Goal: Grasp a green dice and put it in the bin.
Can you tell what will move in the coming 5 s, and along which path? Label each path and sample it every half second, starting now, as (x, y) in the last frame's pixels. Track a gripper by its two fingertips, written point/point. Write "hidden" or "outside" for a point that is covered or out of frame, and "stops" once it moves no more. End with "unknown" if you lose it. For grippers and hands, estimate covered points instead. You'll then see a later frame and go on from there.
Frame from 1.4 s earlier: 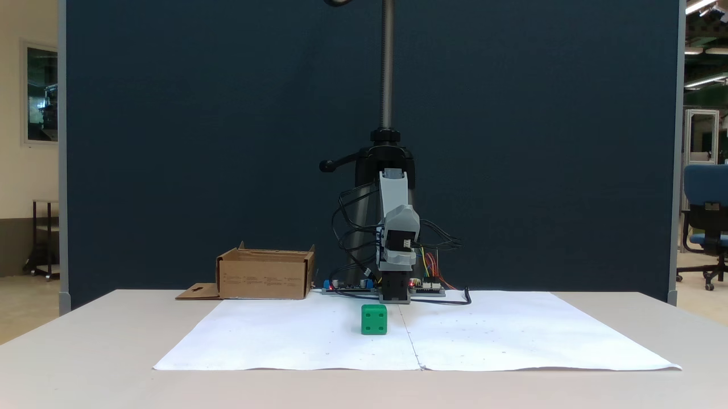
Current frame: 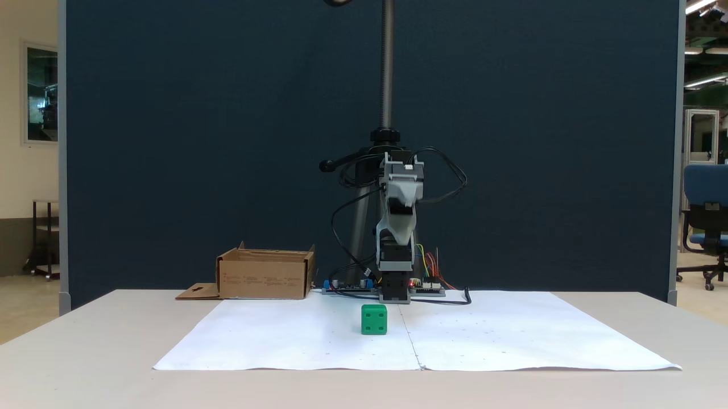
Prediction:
green dice: (374, 319) (374, 319) (374, 319) (374, 319) (374, 319) (374, 319) (374, 319) (374, 319) (374, 319) (355, 303) (324, 276)
gripper: (412, 205)/(409, 233) (403, 264)/(402, 265) (390, 276)/(393, 273) (390, 302)/(392, 293) (386, 316)/(389, 305) (377, 328)/(383, 315) (369, 336)/(377, 321) (373, 337)/(378, 322) (374, 342)/(378, 326) (376, 341)/(379, 330) (368, 341)/(371, 335)

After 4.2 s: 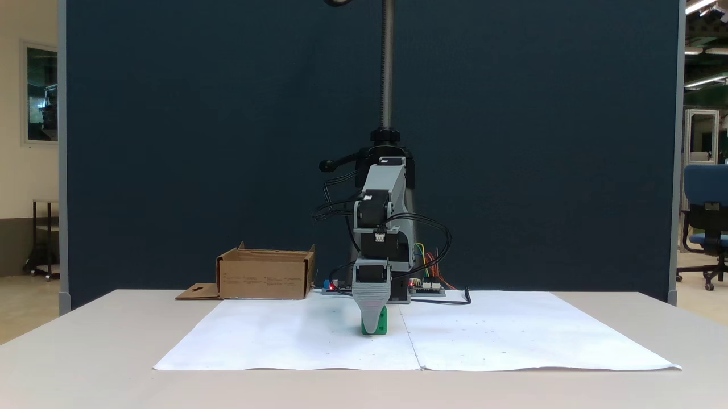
green dice: (374, 319) (343, 292) (311, 265) (280, 237) (263, 217) (267, 227) hidden hidden hidden hidden hidden
gripper: (374, 342)/(378, 327) (374, 340)/(377, 331) (338, 322)/(345, 323) (259, 239)/(274, 249) (249, 215)/(261, 225) (257, 224)/(268, 233) (246, 231)/(268, 244) (218, 195)/(236, 218) (297, 176)/(313, 209) (395, 247)/(399, 275) (395, 281)/(398, 307)

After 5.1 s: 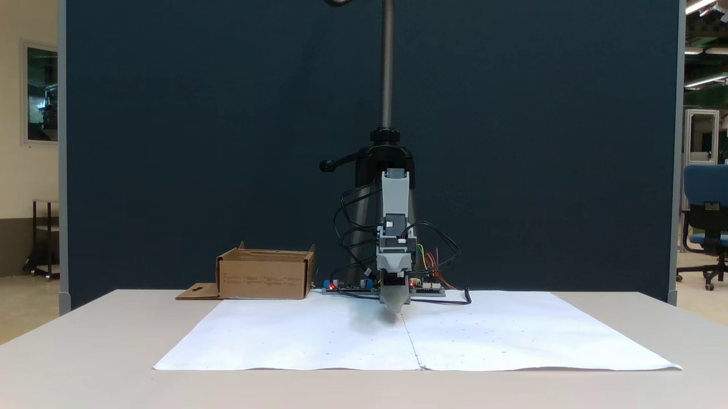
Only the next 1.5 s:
gripper: (396, 277)/(399, 305) (400, 245)/(402, 280) (401, 216)/(403, 253) (401, 202)/(403, 239)

